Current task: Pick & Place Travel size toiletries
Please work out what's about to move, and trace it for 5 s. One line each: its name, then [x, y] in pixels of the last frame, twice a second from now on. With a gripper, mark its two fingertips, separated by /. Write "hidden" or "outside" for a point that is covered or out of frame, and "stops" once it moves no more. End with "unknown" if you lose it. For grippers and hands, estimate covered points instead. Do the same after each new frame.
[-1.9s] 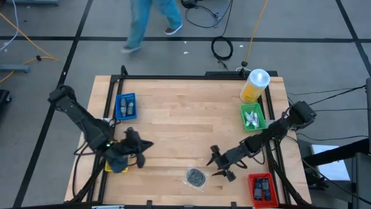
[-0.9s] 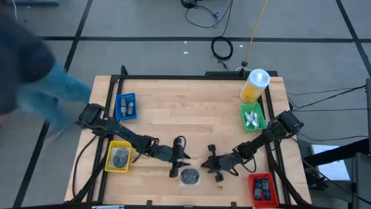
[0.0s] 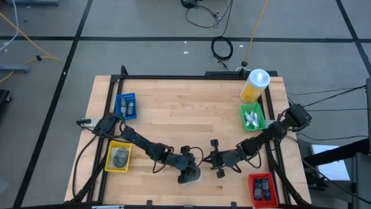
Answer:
dark round item in clear pouch: [191, 175] [194, 159] [198, 150] [202, 149] [205, 150] [207, 151] [210, 153] [208, 151] [208, 153] [213, 153] [160, 155]
robot's left gripper: [195, 165]/[195, 171] [197, 155]/[197, 155] [199, 144]/[199, 144] [200, 145]/[201, 149] [197, 144]/[200, 155] [205, 149]/[206, 160] [207, 148]/[207, 160] [206, 149]/[206, 159] [207, 149]/[207, 158] [204, 153]/[204, 154] [159, 156]/[160, 157]
robot's right gripper: [202, 160]/[202, 160] [207, 160]/[207, 158] [200, 155]/[201, 146] [201, 149]/[201, 148] [205, 153]/[205, 152] [210, 153]/[210, 152] [211, 154]/[211, 152] [209, 151]/[209, 149] [209, 154]/[209, 152] [210, 156]/[210, 151] [215, 155]/[214, 148]

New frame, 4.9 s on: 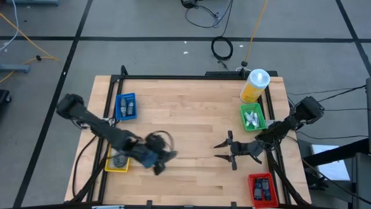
dark round item in clear pouch: [169, 155] [122, 154] [121, 155] [123, 155] [123, 156] [123, 156] [123, 156] stops
robot's left gripper: [172, 154]/[172, 155] [124, 154]/[125, 154] [119, 146]/[119, 146] [126, 148]/[127, 149] [127, 148]/[129, 148] [118, 152]/[122, 153] [117, 146]/[124, 148] [122, 148]/[125, 149] [123, 147]/[124, 147] [154, 138]/[154, 138] [168, 123]/[168, 123]
robot's right gripper: [214, 155]/[214, 148] [215, 155]/[214, 148] [215, 155]/[214, 148] [215, 155]/[214, 148] [217, 159]/[216, 152] [216, 159]/[216, 152] [216, 158]/[215, 151] [216, 157]/[215, 150] [216, 157]/[215, 150] [227, 154]/[226, 153] [235, 144]/[235, 144]

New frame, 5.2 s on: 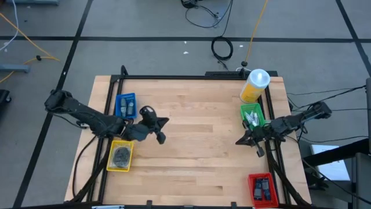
robot's left gripper: [169, 119]/[170, 119] [171, 115]/[171, 115] [162, 106]/[162, 106] [154, 101]/[154, 103] [149, 112]/[150, 113] [145, 118]/[145, 120] stops
robot's right gripper: [237, 143]/[237, 143] [235, 137]/[235, 137] [235, 134]/[235, 134] [235, 133]/[235, 133] [235, 133]/[235, 133] [235, 133]/[235, 133] [235, 133]/[235, 133] [235, 133]/[235, 133] [234, 132]/[234, 132] [232, 125]/[232, 125] [232, 124]/[232, 124]

